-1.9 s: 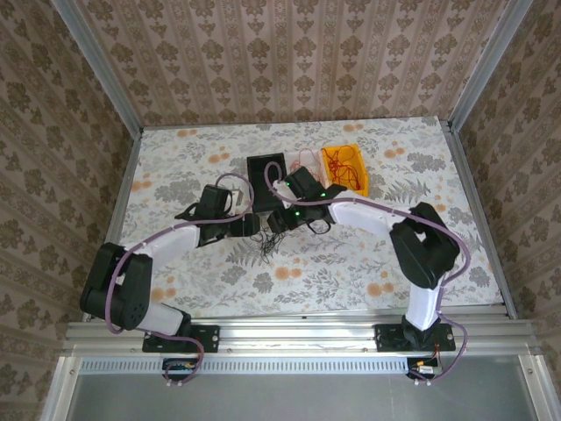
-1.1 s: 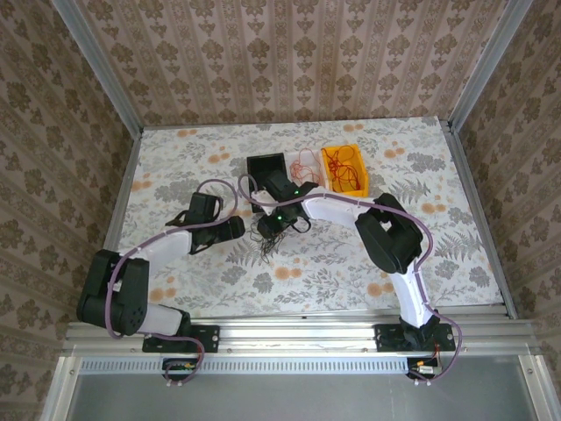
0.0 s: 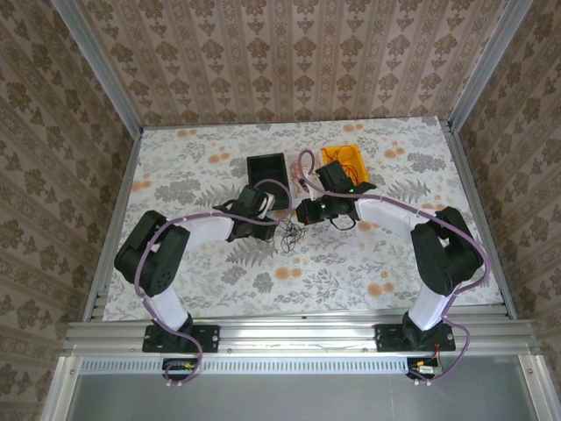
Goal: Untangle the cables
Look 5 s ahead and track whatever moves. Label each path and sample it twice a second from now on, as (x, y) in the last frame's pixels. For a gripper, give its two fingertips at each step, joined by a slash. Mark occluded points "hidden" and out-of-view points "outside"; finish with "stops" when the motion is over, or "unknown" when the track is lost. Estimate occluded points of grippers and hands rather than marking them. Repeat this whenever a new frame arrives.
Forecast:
thin black cable: (292, 234) (309, 227) (330, 222) (369, 227) (385, 216) (330, 156) (277, 151) (271, 172) (268, 182) stops
thin black cable: (289, 235) (282, 230) (266, 230) (212, 254) (180, 268) (193, 261) (193, 261) (193, 261) (201, 239) (218, 168) (232, 144)
robot's left gripper: (259, 224)/(270, 228) (249, 225)/(249, 225) (190, 235)/(190, 235) (161, 240)/(161, 240) (172, 226)/(172, 226) (206, 223)/(206, 223) (203, 227)/(203, 227) (202, 227)/(202, 227) (206, 194)/(206, 194) (210, 110)/(210, 110) (242, 93)/(242, 93)
robot's right gripper: (297, 216)/(297, 216) (340, 195)/(340, 195) (399, 212)/(399, 212) (427, 219)/(427, 219) (418, 205)/(418, 205) (351, 112)/(353, 112) (282, 115)/(283, 115) (271, 143)/(274, 143) (290, 154)/(302, 155) (317, 165)/(329, 167) (322, 161)/(334, 163)

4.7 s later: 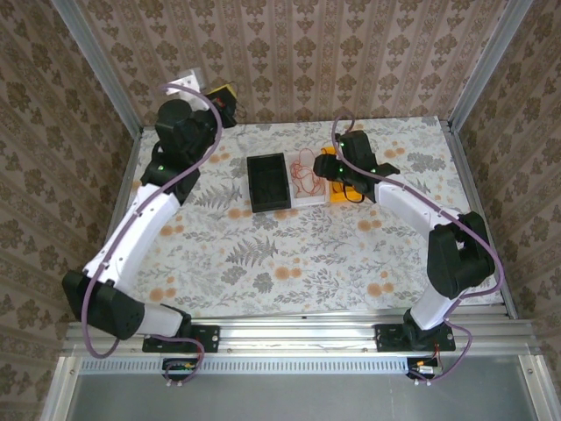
thin black cable: (225, 130) (236, 153) (248, 177) (252, 183) (255, 185) (259, 183) (262, 182) stops
robot's left gripper: (228, 88)/(228, 88) (246, 114)/(246, 114) (242, 154)/(261, 147) (219, 182)/(237, 169) (227, 192)/(237, 177) (235, 182)/(235, 181) (253, 159)/(253, 159) (262, 163)/(262, 163) (243, 157)/(267, 151) (165, 194)/(196, 181) (148, 210)/(179, 202)
robot's right gripper: (318, 164)/(331, 167) (324, 163)/(336, 166) (326, 168)/(338, 170) (326, 168)/(338, 170) (326, 167)/(338, 170) (328, 168)/(341, 170) (330, 175)/(342, 178) (332, 175)/(344, 177) (357, 174)/(369, 178) (395, 194)/(415, 200) (381, 196)/(411, 199)

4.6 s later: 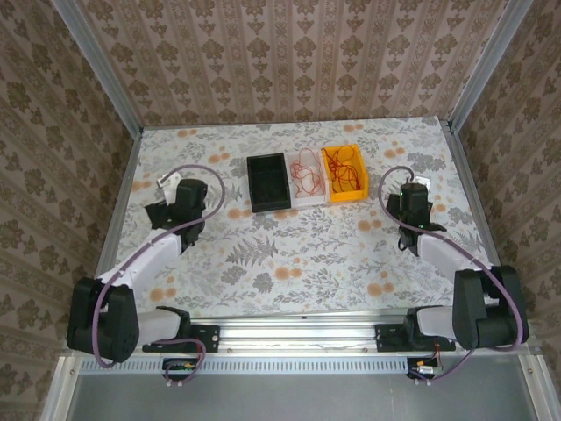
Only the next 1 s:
robot's left gripper: (154, 204)/(185, 192) (149, 214)/(180, 206) (152, 203)/(182, 196)
robot's right gripper: (396, 199)/(417, 203) (379, 198)/(409, 200) (378, 193)/(409, 195)

